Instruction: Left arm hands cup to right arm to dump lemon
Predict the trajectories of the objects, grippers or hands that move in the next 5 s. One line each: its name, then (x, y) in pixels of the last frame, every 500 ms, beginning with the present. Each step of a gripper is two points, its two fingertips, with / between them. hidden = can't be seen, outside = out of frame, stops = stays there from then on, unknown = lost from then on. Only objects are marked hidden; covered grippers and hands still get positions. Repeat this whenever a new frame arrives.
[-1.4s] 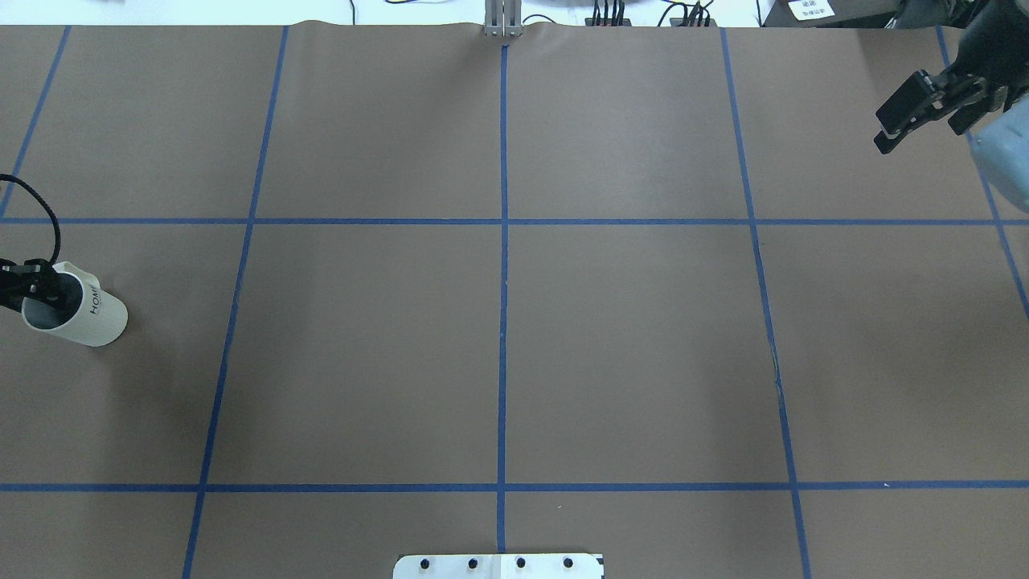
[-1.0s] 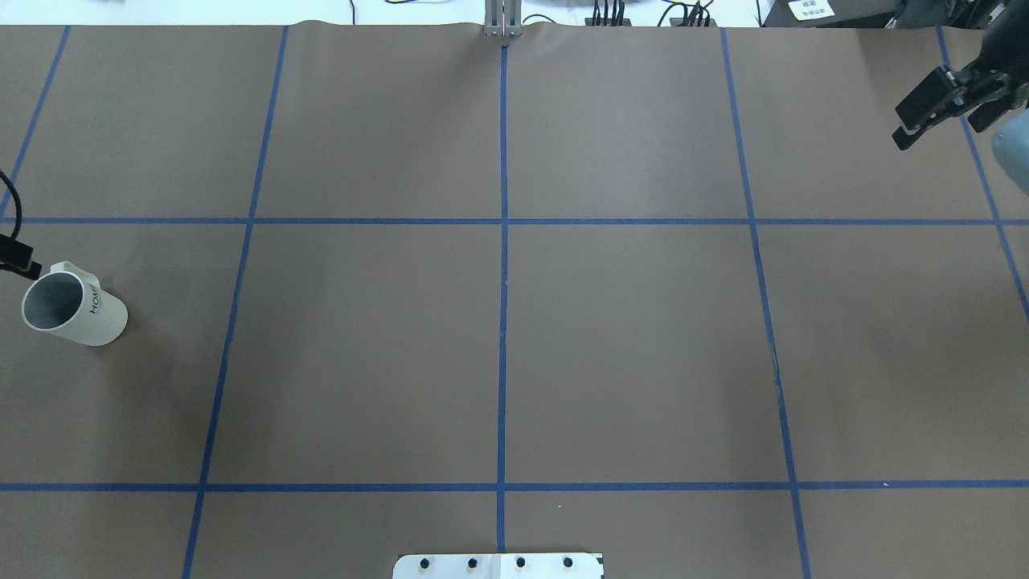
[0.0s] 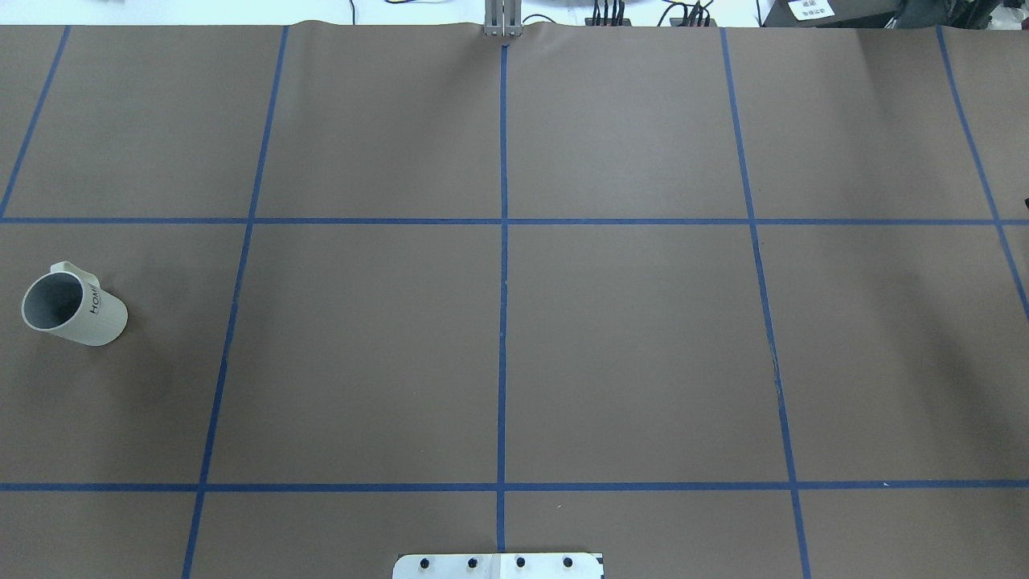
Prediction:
robot's right gripper: (1027, 208)/outside outside outside outside outside outside stops

